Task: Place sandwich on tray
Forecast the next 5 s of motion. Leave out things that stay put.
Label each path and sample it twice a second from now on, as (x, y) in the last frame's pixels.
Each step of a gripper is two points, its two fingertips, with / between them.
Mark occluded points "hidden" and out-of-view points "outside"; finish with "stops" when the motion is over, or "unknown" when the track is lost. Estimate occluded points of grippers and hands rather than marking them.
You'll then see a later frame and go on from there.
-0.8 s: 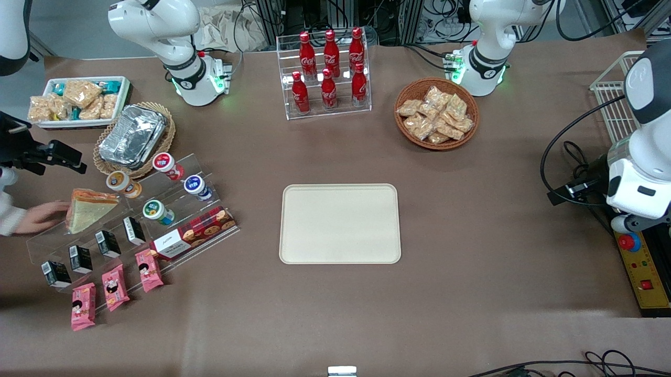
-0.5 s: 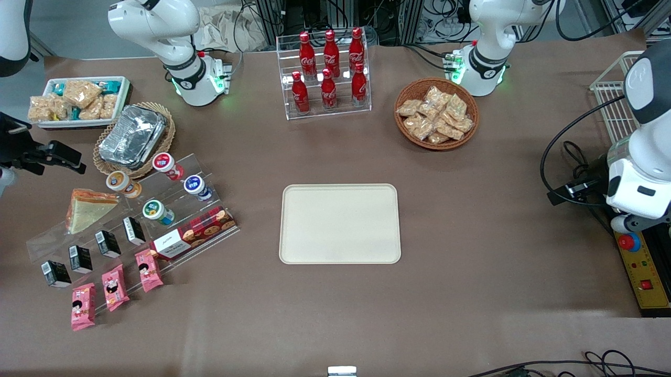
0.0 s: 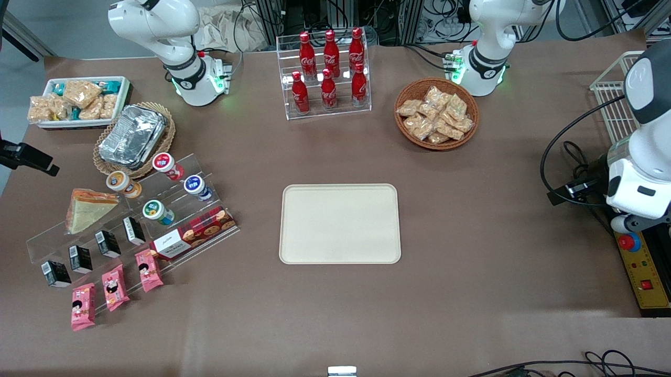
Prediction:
wrapped triangular sandwich: (89, 207) (89, 207) (89, 207) (89, 207) (89, 207) (89, 207) (89, 207) (79, 210) (47, 207) (72, 211) (163, 216)
gripper: (20, 165)/(56, 172) (22, 167)/(42, 190) (37, 189)/(48, 216) (54, 191)/(62, 218) (67, 190)/(75, 216) (74, 191)/(82, 216) (82, 197)/(88, 217) (83, 205)/(86, 212) (27, 202)/(31, 207) (69, 200)/(78, 203) (155, 197)/(166, 197)

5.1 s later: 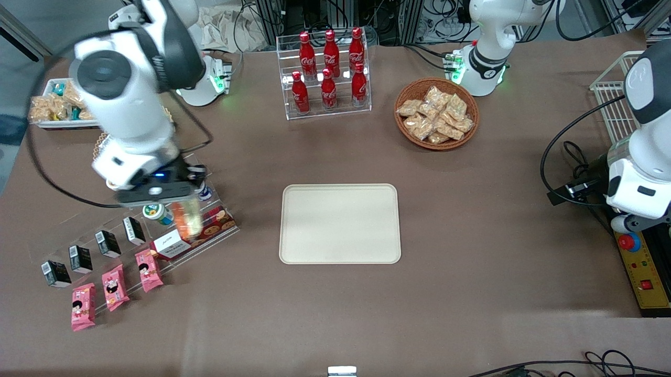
wrapped triangular sandwich: (187, 217) (264, 219) (313, 223) (341, 229) (343, 235) (342, 238) (340, 242) stops
gripper: (177, 196)/(188, 195) (252, 205)/(261, 202) (315, 213)/(321, 207) (334, 229)/(337, 223) (336, 237)/(337, 230) (336, 243)/(337, 235) (334, 251)/(337, 230) (328, 248)/(335, 222) (291, 219)/(311, 193) (201, 216)/(236, 197) (87, 206)/(127, 198)

